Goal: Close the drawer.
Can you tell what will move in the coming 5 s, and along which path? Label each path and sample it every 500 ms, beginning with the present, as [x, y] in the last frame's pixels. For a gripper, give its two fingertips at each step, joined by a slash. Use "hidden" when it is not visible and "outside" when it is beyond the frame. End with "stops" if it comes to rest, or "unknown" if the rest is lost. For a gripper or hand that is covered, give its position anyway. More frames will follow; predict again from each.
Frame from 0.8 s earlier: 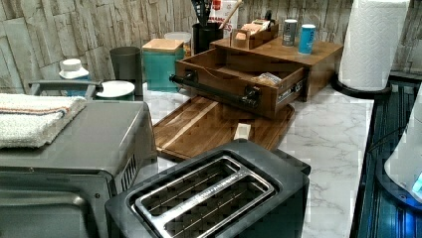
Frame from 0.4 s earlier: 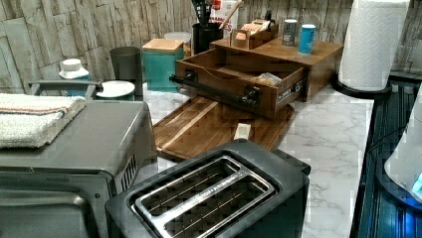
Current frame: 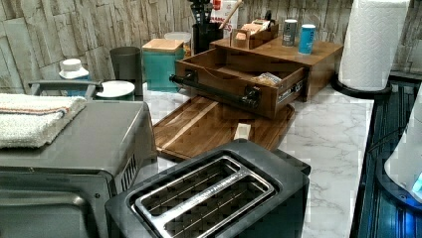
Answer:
wooden drawer with black handle: [240, 81] [240, 81] [240, 81] [240, 81] [240, 81] [240, 81] [241, 80] [250, 76] [262, 70] [267, 67] [268, 66]
black robot gripper: [202, 26]/[205, 26] [197, 43]/[200, 43] [187, 59]/[191, 59] [176, 76]/[180, 76] [187, 100]/[191, 101] [195, 102]/[198, 102] [201, 100]/[205, 101] [214, 92]/[217, 92] [231, 82]/[234, 82] [240, 79]/[243, 79] [240, 78]/[243, 79]

